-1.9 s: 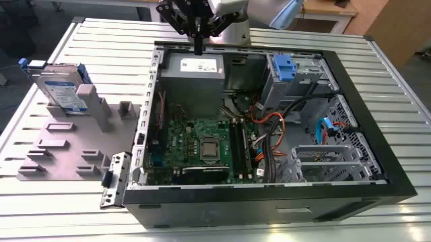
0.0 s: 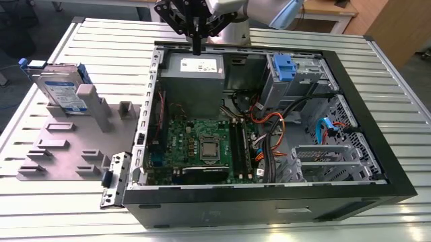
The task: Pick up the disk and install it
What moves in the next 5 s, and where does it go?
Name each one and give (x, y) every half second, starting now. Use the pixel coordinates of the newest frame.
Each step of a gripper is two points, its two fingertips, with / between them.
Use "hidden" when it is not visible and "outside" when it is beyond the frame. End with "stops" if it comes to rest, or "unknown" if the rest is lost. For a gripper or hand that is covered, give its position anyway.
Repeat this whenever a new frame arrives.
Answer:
gripper: (200, 56)/(200, 56) (200, 56)/(199, 56) (199, 56)/(198, 56) (196, 56)/(196, 56) (193, 56)/(193, 56) (189, 55)/(189, 55) (185, 55)/(184, 55) (183, 55)/(183, 55) (181, 55)/(181, 55) stops

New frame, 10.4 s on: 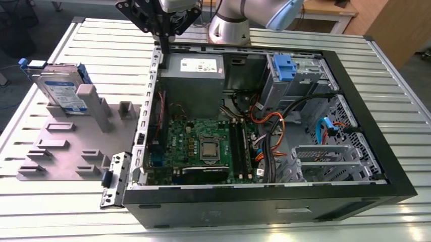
gripper: (170, 55)/(170, 55) (170, 55)/(170, 55) (169, 55)/(169, 55) (167, 55)/(166, 55) (166, 55)/(166, 55) (164, 55)/(164, 55) (161, 55)/(161, 55) (159, 55)/(158, 55) (155, 55)/(155, 55) (152, 55)/(152, 55) (150, 55)/(150, 55)

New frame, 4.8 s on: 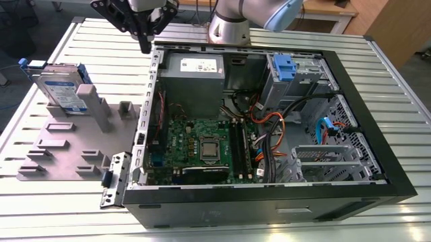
gripper: (151, 55)/(151, 55) (149, 55)/(148, 55) (147, 55)/(146, 55) (145, 55)/(145, 55) (143, 55)/(143, 55) (142, 55)/(141, 55) (140, 55)/(139, 55) (138, 55)/(138, 55) (136, 55)/(136, 55) (135, 55)/(134, 55) (133, 55)/(133, 55)

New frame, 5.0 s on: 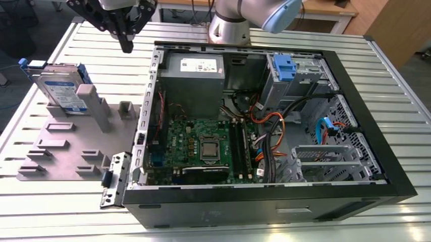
gripper: (133, 55)/(133, 55) (131, 55)/(131, 54) (130, 54)/(129, 54) (128, 54)/(128, 54) (127, 54)/(126, 54) (125, 54)/(124, 54) (122, 54)/(121, 54) (119, 54)/(119, 54) (116, 54)/(115, 54) (113, 54)/(112, 54) (109, 54)/(109, 54)

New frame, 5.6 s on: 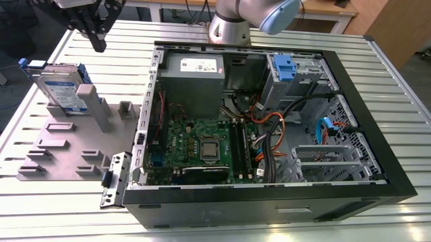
gripper: (106, 54)/(106, 54) (103, 54)/(103, 54) (101, 54)/(101, 54) (99, 54)/(98, 54) (96, 54)/(96, 54) (94, 54)/(93, 54) (92, 54)/(91, 54) (89, 54)/(89, 54) (86, 54)/(85, 54) (82, 54)/(82, 54) (78, 54)/(77, 54)

